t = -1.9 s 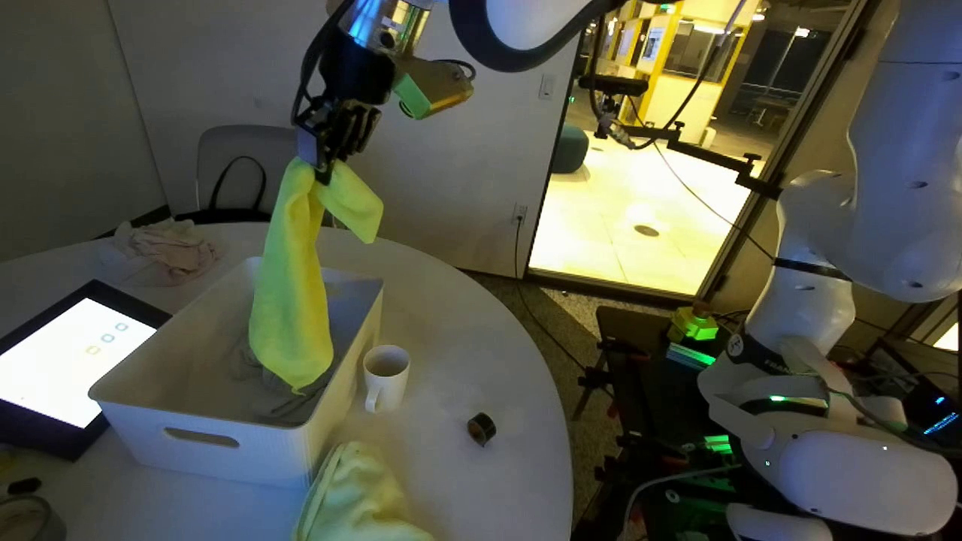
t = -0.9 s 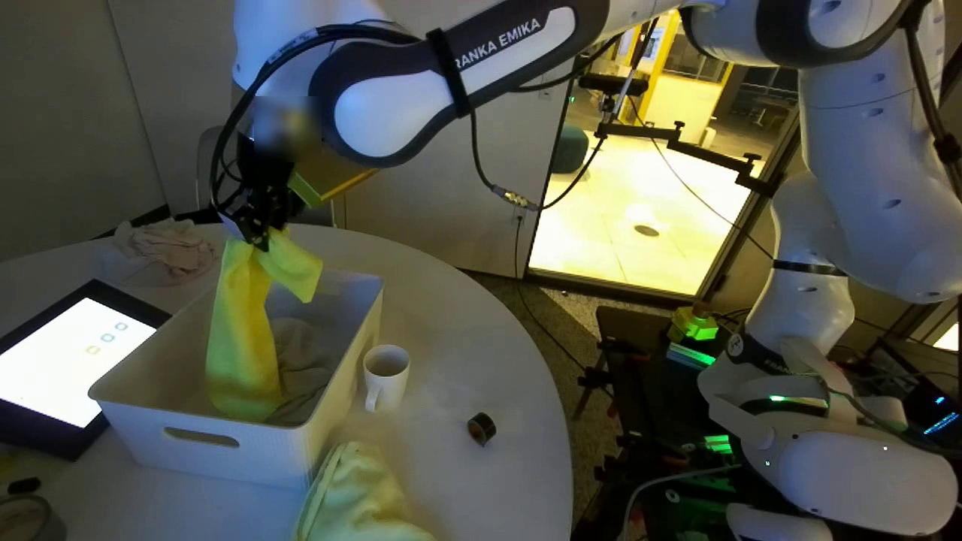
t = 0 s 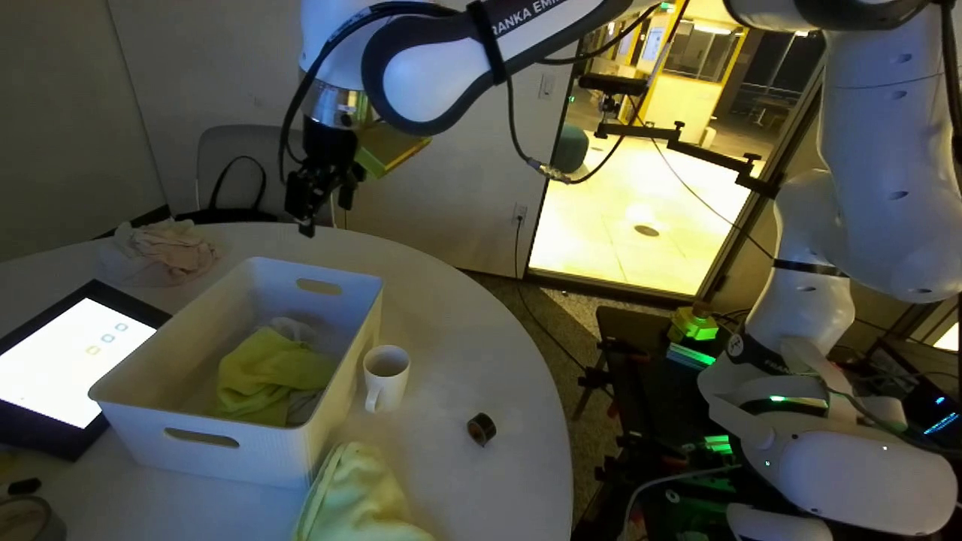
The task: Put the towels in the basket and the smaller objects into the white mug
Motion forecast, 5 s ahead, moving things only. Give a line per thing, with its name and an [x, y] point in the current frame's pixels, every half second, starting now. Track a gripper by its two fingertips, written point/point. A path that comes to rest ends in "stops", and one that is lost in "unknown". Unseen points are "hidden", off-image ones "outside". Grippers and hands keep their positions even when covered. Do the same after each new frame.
small dark tape roll: [481, 428] [481, 428] [481, 428] [481, 428] [481, 428] [481, 428] [481, 428] [481, 429] [480, 429] [477, 430] [460, 427]
gripper: [342, 207]/[307, 232] [444, 228]/[421, 252] [513, 281]/[501, 310] [533, 320]/[526, 354] [530, 370]/[524, 408] [522, 411]/[515, 451] [512, 424]/[508, 464] [509, 429]/[505, 468] [507, 426]/[501, 461] [494, 426]/[492, 459] [485, 425]/[483, 454]

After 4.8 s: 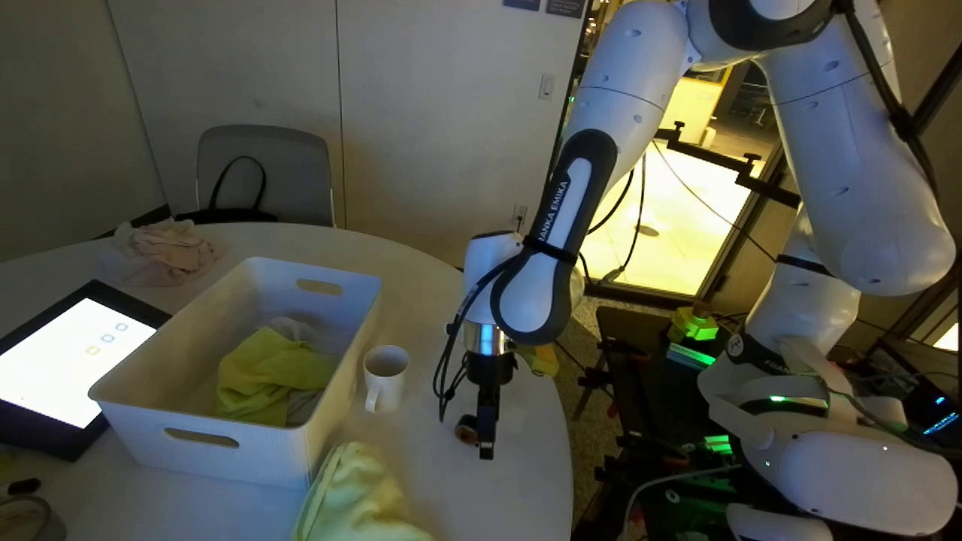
small dark tape roll: [471, 430] [443, 422] [414, 412] [408, 411] [410, 412] [410, 412] [409, 412] [409, 412] [410, 421] [410, 415] [411, 390]
gripper: [489, 426]/[487, 457] [479, 421]/[478, 449] [461, 414]/[462, 443] [436, 403]/[436, 433] [424, 399]/[421, 428] [417, 402]/[412, 431] [413, 408]/[409, 436] [411, 423]/[409, 437] [409, 429]/[408, 432] [409, 423]/[409, 426] [409, 397]/[409, 400]

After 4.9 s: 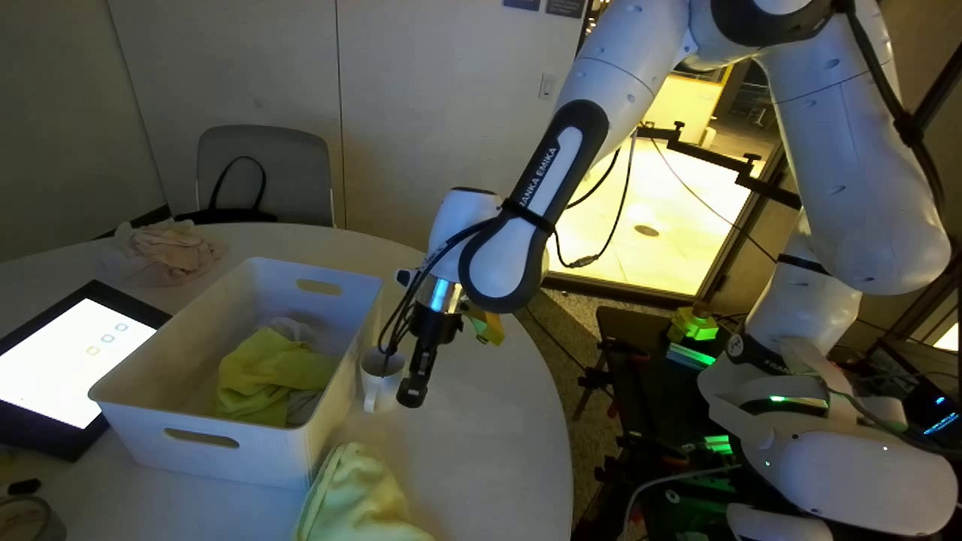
small dark tape roll: [412, 394] [402, 366] [391, 353] [382, 352] [384, 354] [388, 357] [392, 359] [387, 360] [383, 359] [383, 363] [383, 374]
gripper: [410, 401]/[409, 404] [399, 374]/[398, 377] [388, 360]/[387, 363] [377, 357]/[375, 360] [382, 360]/[381, 363] [390, 366]/[389, 369] [390, 367]/[388, 370] [383, 367]/[382, 370] [379, 362]/[378, 365] [378, 366]/[377, 369] [381, 352]/[370, 372]

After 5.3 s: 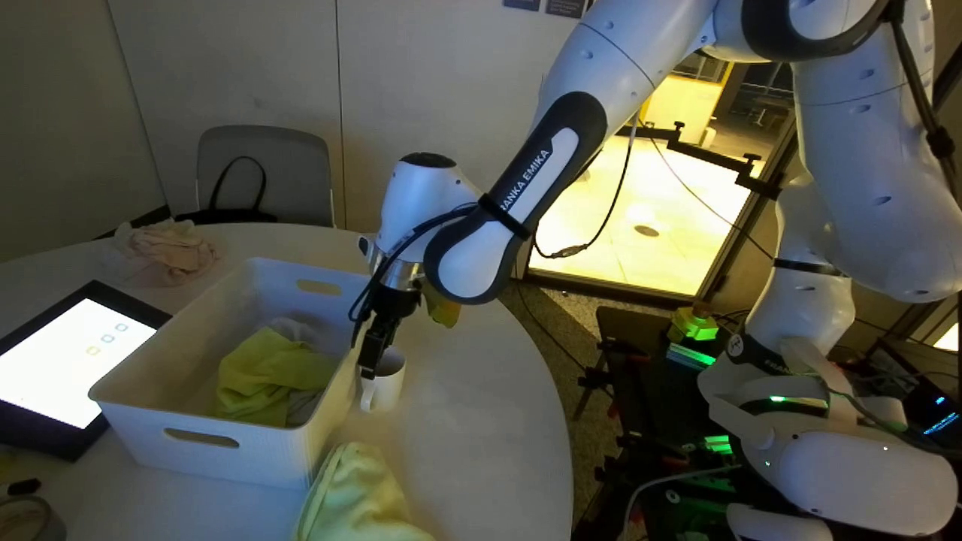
gripper: [384, 343]/[368, 376] [399, 383]/[394, 428] [409, 432]/[417, 492] [407, 468]/[423, 539] [410, 510]/outside [432, 535]/outside outside outside outside [438, 531]/outside [447, 530]/outside

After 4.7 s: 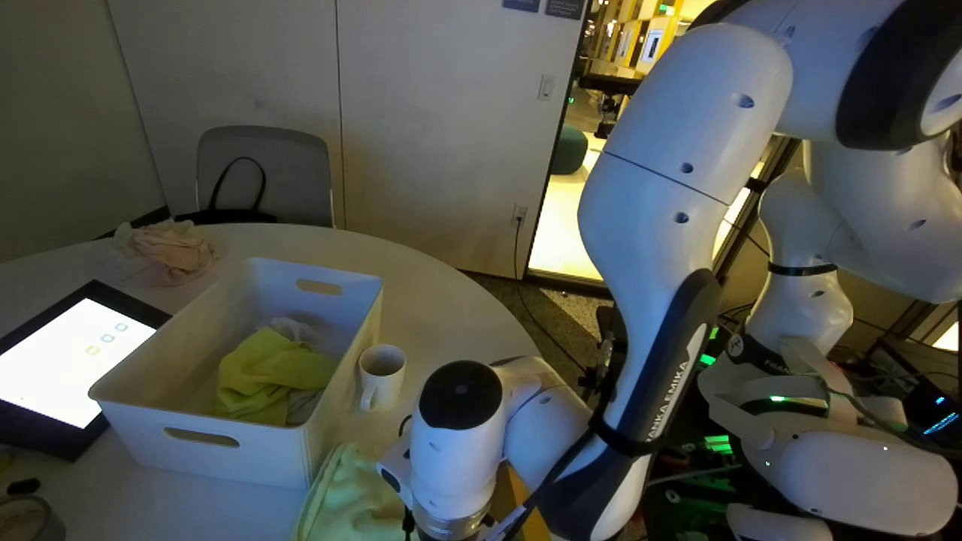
pale yellow-green towel: [356, 506] [356, 506] [357, 505] [358, 502] [362, 482] [374, 440] [389, 399] [390, 359] [389, 327] [392, 303] [367, 268]
gripper: [441, 530]/outside [446, 533]/outside [441, 539]/outside [429, 512]/[428, 520] [410, 427]/[409, 434] [405, 361]/[403, 367] [408, 306]/[406, 311] [408, 266]/[406, 271] [413, 233]/[410, 236] [412, 208]/[409, 211] [392, 166]/[388, 169]

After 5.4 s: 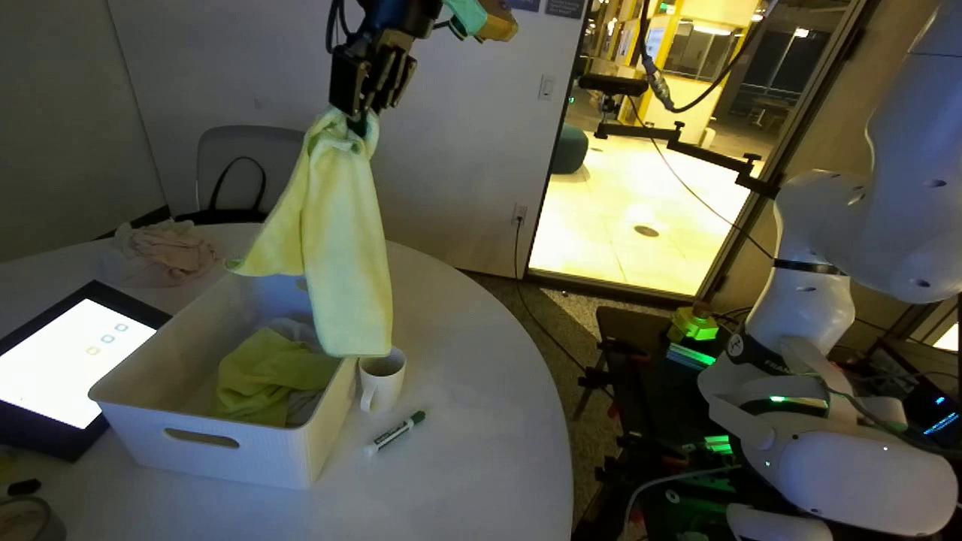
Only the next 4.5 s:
pale yellow-green towel: [332, 234] [290, 224] [246, 228] [199, 218] [230, 261] [254, 339] [256, 355] stops
gripper: [358, 133]/[353, 134] [311, 113]/[304, 114] [256, 118]/[248, 119] [215, 108]/[206, 108] [235, 143]/[226, 144] [277, 148]/[235, 155] [339, 146]/[291, 157] [410, 192]/[375, 210] [465, 261]/[442, 287] [485, 304]/[470, 334]

